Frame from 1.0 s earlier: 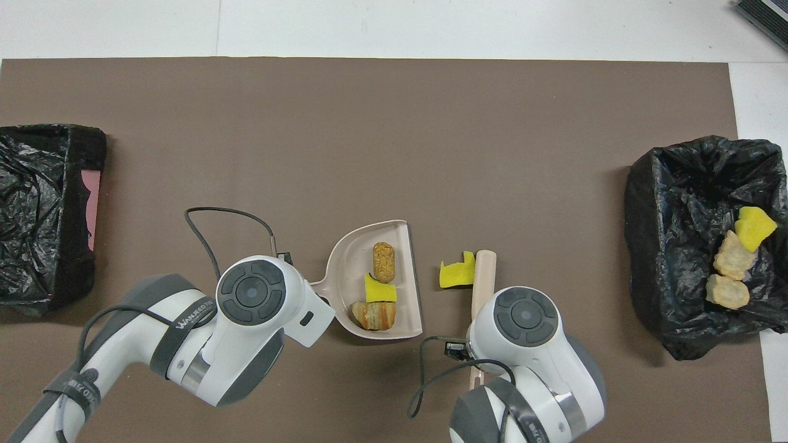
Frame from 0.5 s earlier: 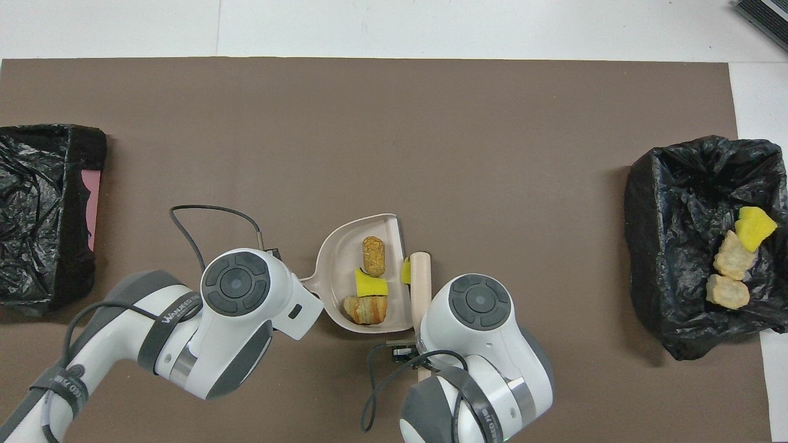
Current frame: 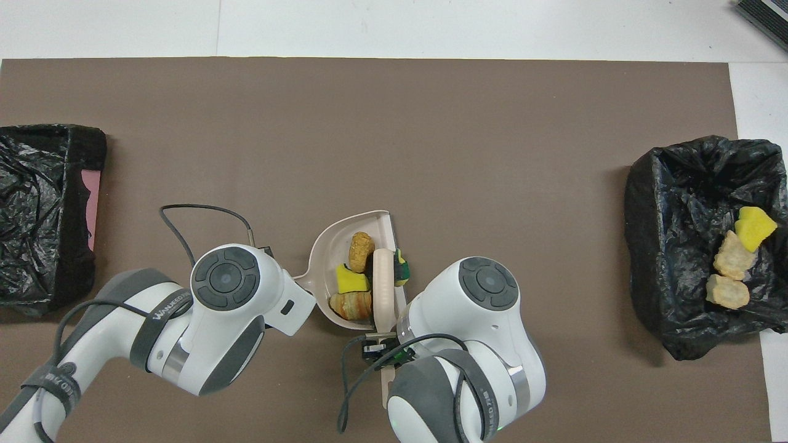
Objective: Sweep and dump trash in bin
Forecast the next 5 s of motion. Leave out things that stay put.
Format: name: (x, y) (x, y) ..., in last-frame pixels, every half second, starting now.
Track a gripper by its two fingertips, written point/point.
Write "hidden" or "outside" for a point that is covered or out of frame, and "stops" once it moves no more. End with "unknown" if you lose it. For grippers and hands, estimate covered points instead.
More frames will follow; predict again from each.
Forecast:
beige dustpan: (348, 271) (347, 268) (340, 261) (300, 240) (189, 215) (67, 208) (10, 219) hidden hidden hidden (19, 190)
beige hand brush: (385, 329) (374, 335) (403, 324) (432, 313) (404, 334) (363, 360) (353, 364) stops
brown nugget: (361, 251) (346, 243) (332, 236) (288, 214) (177, 187) (75, 180) hidden hidden (7, 209) (20, 224) (20, 224)
yellow sponge piece: (351, 279) (341, 275) (332, 269) (289, 248) (180, 225) (81, 219) hidden hidden (1, 252) (2, 262) (2, 262)
golden bread piece: (352, 305) (352, 302) (347, 294) (307, 273) (199, 251) (77, 246) (0, 252) hidden hidden hidden hidden
yellow and green sponge piece: (396, 268) (384, 269) (366, 260) (327, 239) (222, 215) (94, 208) (7, 213) hidden hidden hidden hidden
robot's left gripper: (276, 295)/(273, 280) (276, 298)/(273, 283) (276, 298)/(272, 283) (221, 271)/(217, 256) (99, 255)/(95, 238) outside outside outside outside outside outside
robot's right gripper: (391, 364)/(378, 365) (374, 373)/(360, 373) (415, 359)/(401, 360) (453, 346)/(440, 349) (414, 366)/(400, 368) (365, 399)/(352, 400) (367, 392)/(334, 393) (393, 351)/(342, 352) (460, 278)/(407, 284) (541, 215)/(485, 222) (641, 181)/(581, 185)

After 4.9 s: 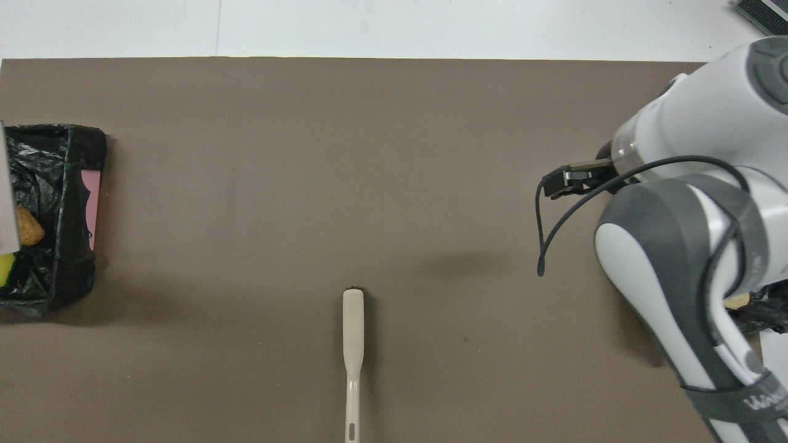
beige dustpan: (5, 197) (71, 168) (172, 150) (256, 146) (316, 143) (332, 146) (337, 153) stops
robot's left gripper: outside outside (103, 210)/(90, 195) (216, 219)/(201, 210) (299, 218)/(283, 214) (323, 214)/(307, 212) (336, 218)/(321, 217) (341, 216)/(316, 214) (316, 187)/(267, 180) (188, 166)/(129, 154) (106, 180)/(35, 167)
robot's right gripper: (617, 186)/(559, 191) (712, 185)/(648, 184) (787, 198)/(717, 195) (768, 215)/(699, 214) (759, 218)/(691, 219) stops

